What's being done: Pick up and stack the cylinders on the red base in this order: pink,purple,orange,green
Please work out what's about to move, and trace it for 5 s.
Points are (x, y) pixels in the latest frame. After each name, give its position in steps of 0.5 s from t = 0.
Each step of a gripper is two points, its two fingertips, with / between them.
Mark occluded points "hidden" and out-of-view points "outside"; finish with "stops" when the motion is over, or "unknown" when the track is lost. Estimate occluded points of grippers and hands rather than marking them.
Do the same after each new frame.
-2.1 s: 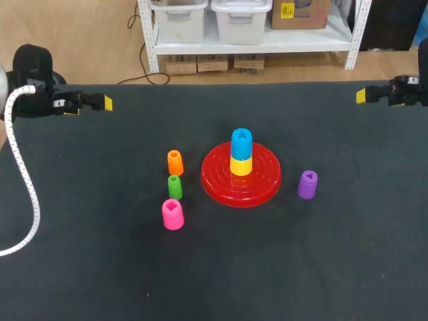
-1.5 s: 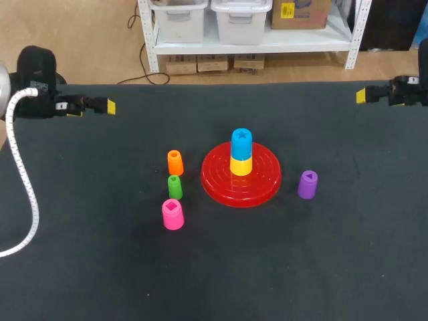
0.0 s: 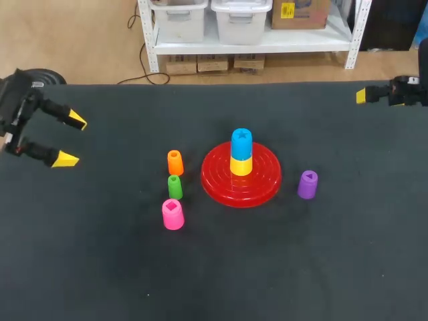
robot's right gripper: (360, 99)/(389, 101) (359, 99)/(389, 101) (359, 99)/(389, 101) (342, 91)/(372, 86) (277, 111)/(302, 89) (250, 126)/(267, 94) (214, 160)/(224, 124) (210, 173)/(218, 135) (182, 211)/(183, 170) (183, 230)/(180, 189) (170, 235)/(165, 197)

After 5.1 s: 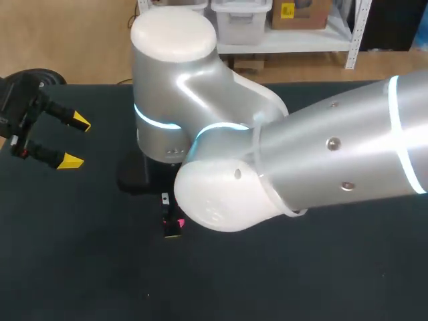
pink cylinder: (173, 214) (173, 214) (173, 214) (173, 214) (173, 214) (173, 214) (173, 214) (171, 213) (183, 195) (215, 151) (240, 118)
robot's right gripper: (171, 233)/(166, 196) (178, 231)/(171, 194) (178, 233)/(172, 196) (176, 232)/(168, 195) (174, 229)/(166, 193) (176, 227)/(169, 191) (178, 220)/(173, 195) (177, 215)/(174, 200) (175, 207)/(173, 192) (200, 153)/(200, 137) (244, 121)/(247, 107)

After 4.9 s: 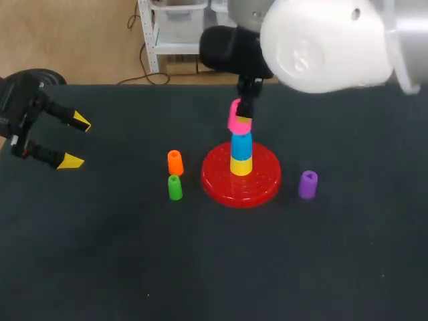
pink cylinder: (240, 116) (242, 124) stops
robot's right gripper: (244, 120)/(247, 105) (245, 126)/(248, 113) (244, 130)/(247, 117) (244, 130)/(247, 117) (245, 130)/(249, 118) (245, 128)/(248, 115) (246, 131)/(250, 119) (246, 130)/(250, 117) (245, 131)/(248, 119) (244, 131)/(247, 119) (250, 136)/(262, 106)

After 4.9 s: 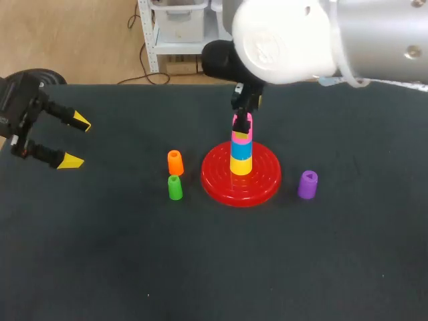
purple cylinder: (308, 185) (308, 185) (308, 185) (308, 185) (308, 185) (308, 185) (308, 185) (308, 185) (307, 185) (305, 187) (304, 174)
robot's right gripper: (244, 136)/(255, 107) (284, 162)/(302, 131) (297, 193)/(315, 163) (302, 193)/(320, 164) (305, 195)/(321, 166) (303, 198)/(320, 169) (302, 200)/(319, 172) (301, 201)/(318, 172) (305, 194)/(314, 178) (305, 191)/(311, 181) (304, 178)/(311, 168)

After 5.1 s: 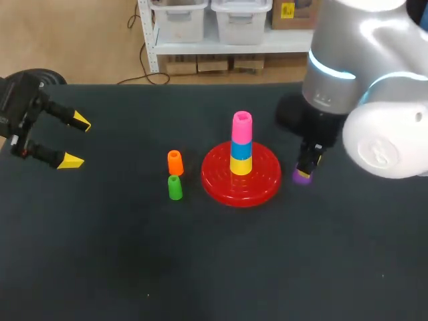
purple cylinder: (304, 171) (294, 130) (268, 102) (251, 99) (245, 102) (243, 103) (243, 106) (244, 110) stops
robot's right gripper: (305, 174)/(312, 163) (298, 134)/(304, 121) (274, 101)/(280, 88) (252, 98)/(257, 87) (248, 104)/(252, 94) (244, 102)/(249, 91) (247, 106)/(251, 96) (247, 110)/(251, 100) (247, 112)/(251, 102) (244, 109)/(250, 97) (234, 109)/(249, 78)

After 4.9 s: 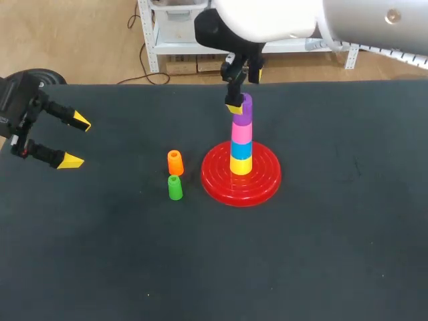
robot's right gripper: (238, 111)/(254, 82) (202, 109)/(212, 74) (185, 135)/(192, 105) (175, 152)/(179, 124) (171, 163)/(173, 134) (172, 171)/(172, 142) (174, 175)/(174, 146) (174, 173)/(173, 144) (171, 169)/(170, 139) stops

